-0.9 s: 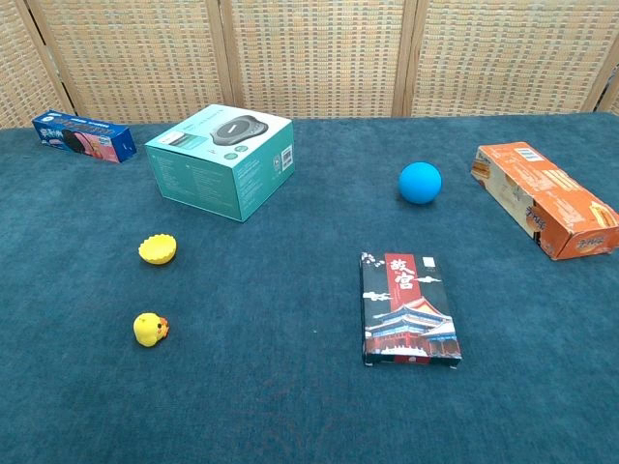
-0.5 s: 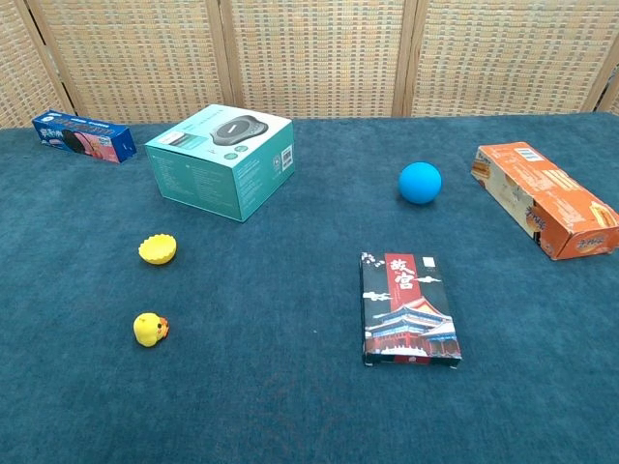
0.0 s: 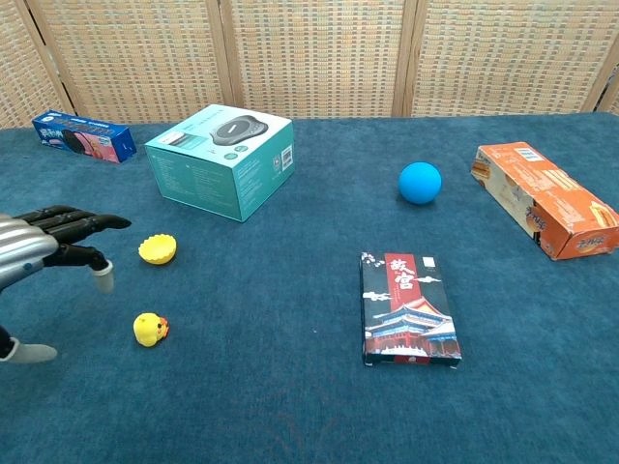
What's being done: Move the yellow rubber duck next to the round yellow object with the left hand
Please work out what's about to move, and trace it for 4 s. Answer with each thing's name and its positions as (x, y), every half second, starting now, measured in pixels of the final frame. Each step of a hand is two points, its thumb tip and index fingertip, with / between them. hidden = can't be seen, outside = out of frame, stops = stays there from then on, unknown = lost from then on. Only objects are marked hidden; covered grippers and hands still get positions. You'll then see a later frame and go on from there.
yellow rubber duck: (150, 330) (150, 330) (150, 330) (150, 319) (141, 260) (145, 237) (154, 240) (157, 245) (157, 246)
five-fingered robot hand: (53, 353)/(106, 289) (102, 338)/(140, 295) (128, 334)/(158, 304) (139, 331)/(161, 305) (132, 273)/(150, 247) (138, 248)/(152, 224) (148, 248)/(166, 216) (128, 238)/(156, 170) (94, 223)/(125, 118)

